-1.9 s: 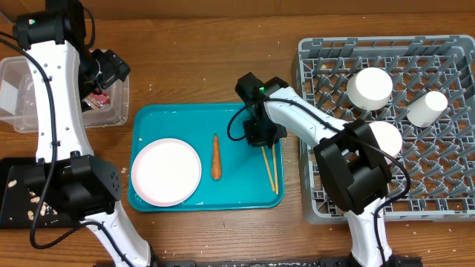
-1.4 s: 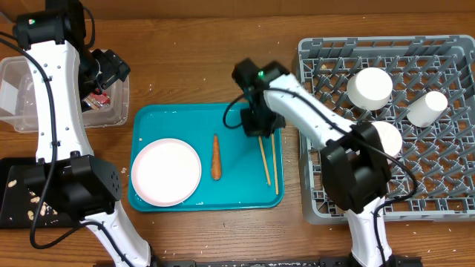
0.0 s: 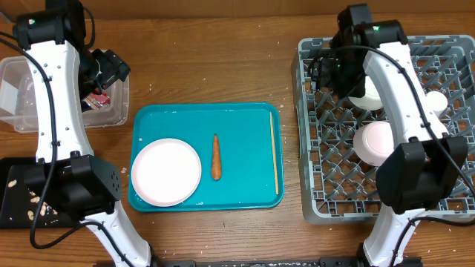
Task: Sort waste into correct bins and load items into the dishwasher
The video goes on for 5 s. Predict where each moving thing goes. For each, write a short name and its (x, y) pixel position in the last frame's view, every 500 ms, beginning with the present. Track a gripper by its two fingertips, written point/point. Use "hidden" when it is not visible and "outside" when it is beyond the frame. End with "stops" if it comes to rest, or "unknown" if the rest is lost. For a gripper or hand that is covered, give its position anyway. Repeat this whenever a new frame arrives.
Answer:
wooden chopstick: (274, 153) (274, 153) (274, 153) (274, 153) (274, 154) (265, 157) (268, 140) (311, 105) hidden hidden hidden
robot's right gripper: (312, 90)/(340, 95) (270, 96)/(301, 98) (255, 136)/(286, 134) (252, 138)/(282, 137) (249, 142)/(278, 142) (256, 150)/(268, 148) (263, 142)/(263, 142) (331, 78)/(331, 78) (321, 85)/(327, 86) (308, 90)/(330, 94) (232, 100)/(267, 100)

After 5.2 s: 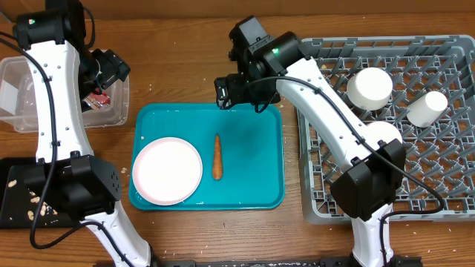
orange carrot: (217, 157) (217, 157) (217, 157) (217, 157) (217, 157) (217, 157) (217, 157) (219, 157) (224, 158) (197, 125) (98, 123)
robot's left gripper: (92, 107)/(123, 80) (92, 107)/(123, 80) (92, 107)/(123, 80) (150, 99)/(180, 77) (213, 129)/(251, 126) (209, 142)/(245, 138) (209, 154)/(243, 151) (210, 164)/(241, 161) (224, 163)/(227, 163) (201, 131)/(205, 130) (93, 126)/(97, 122)
robot's right gripper: (222, 106)/(258, 103) (319, 58)/(355, 72) (421, 50)/(450, 80) (436, 53)/(463, 85) stops

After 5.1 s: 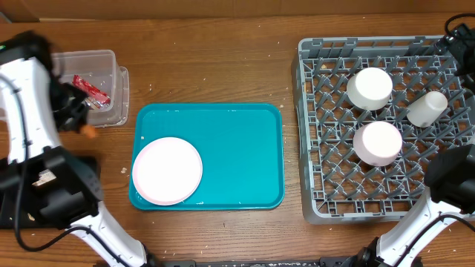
orange carrot: (75, 125) (62, 154) (70, 171) stops
robot's left gripper: (78, 131)/(81, 127) (63, 162)/(66, 156) (71, 183)/(75, 173) (60, 193)/(67, 178) (85, 153)/(93, 139) (139, 125)/(171, 109) (110, 100)/(145, 85) (64, 96)/(100, 76) stops
robot's right gripper: (436, 53)/(463, 85) (436, 53)/(463, 85) (436, 53)/(463, 85) (436, 53)/(463, 85) (436, 53)/(463, 85) (436, 53)/(463, 85) (436, 53)/(463, 85) (420, 42)/(440, 77) (276, 71)/(309, 78) (195, 137)/(211, 130) (195, 156)/(207, 151)

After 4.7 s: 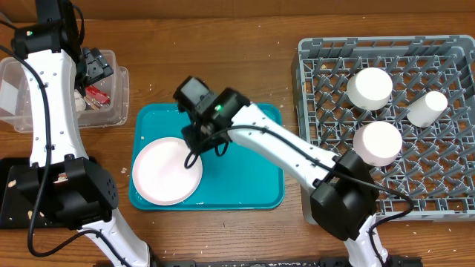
pale pink plate: (167, 171) (167, 171) (185, 170) (203, 166) (212, 162) (212, 162) (212, 162) (212, 162) (212, 162) (223, 154) (237, 144)
robot's right gripper: (194, 150)/(206, 145) (196, 162)/(208, 158) (203, 170)/(212, 168) (247, 146)/(254, 144) (246, 127)/(252, 126) (184, 174)/(203, 164) (178, 191)/(196, 180) (184, 196)/(202, 184) (190, 195)/(201, 187) (202, 183)/(207, 180) (208, 156)/(228, 147)

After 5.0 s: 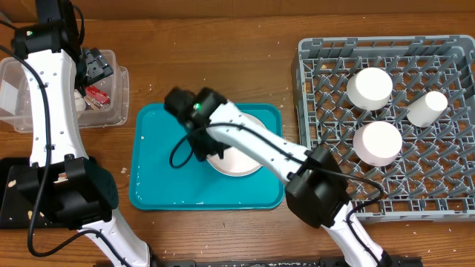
pale pink plate: (237, 144) (237, 144) (236, 144) (235, 145) (233, 137) (284, 92) (355, 48) (353, 53) (344, 60) (344, 71) (345, 77)
robot's right gripper: (208, 156)/(228, 147) (247, 112)/(279, 103) (262, 121)/(280, 118) (249, 139)/(267, 135) (262, 139)/(262, 139) (317, 82)/(317, 82) (404, 61)/(404, 61) (396, 69)/(397, 69) (378, 69)/(378, 69) (369, 73)/(375, 74) (342, 75)/(385, 86)

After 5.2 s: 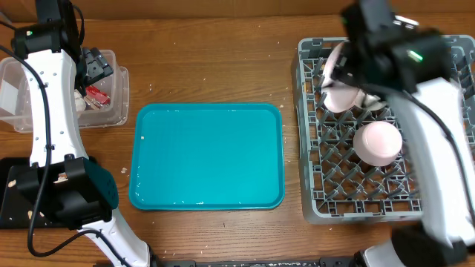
robot's right gripper: (354, 74)/(401, 92) (367, 121)/(412, 147) (348, 133)/(382, 163) (344, 132)/(378, 161) (335, 115)/(369, 134) (327, 135)/(357, 139) (331, 147)/(363, 145) (338, 150)/(371, 147) (353, 148)/(388, 151) (350, 149)/(390, 150) (349, 150)/(389, 149)

